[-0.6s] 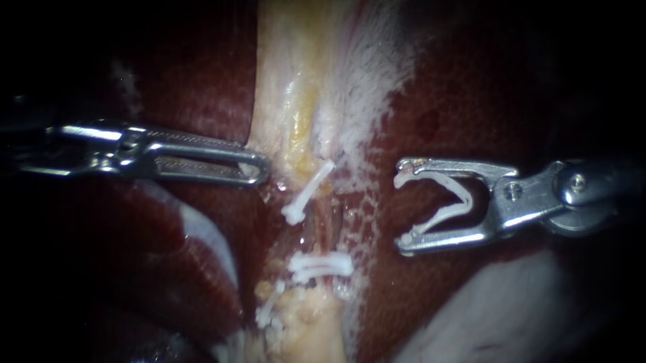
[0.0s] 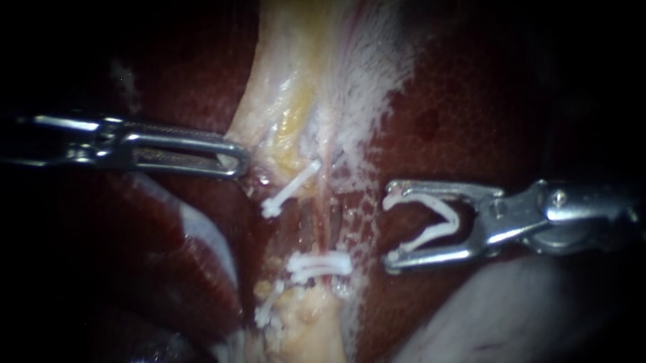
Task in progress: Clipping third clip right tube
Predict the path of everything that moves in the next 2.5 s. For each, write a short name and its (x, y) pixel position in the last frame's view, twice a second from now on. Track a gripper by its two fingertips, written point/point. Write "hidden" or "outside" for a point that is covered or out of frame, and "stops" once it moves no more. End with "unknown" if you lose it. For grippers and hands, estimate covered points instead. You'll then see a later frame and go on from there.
white surgical clip: (422, 223) (366, 226) (330, 228) (310, 236) stops
pale yellow gallbladder tissue: (289, 96) (271, 103) stops
white surgical clip: (291, 190) (246, 183) (246, 189) stops
left gripper: (247, 163)/(245, 155) (201, 145)/(199, 136) (200, 155)/(198, 146) stops
right gripper: (388, 188)/(386, 264) (338, 200)/(326, 260) (300, 203)/(293, 262) (281, 211)/(273, 270) (280, 220)/(270, 263) (286, 228)/(274, 245)

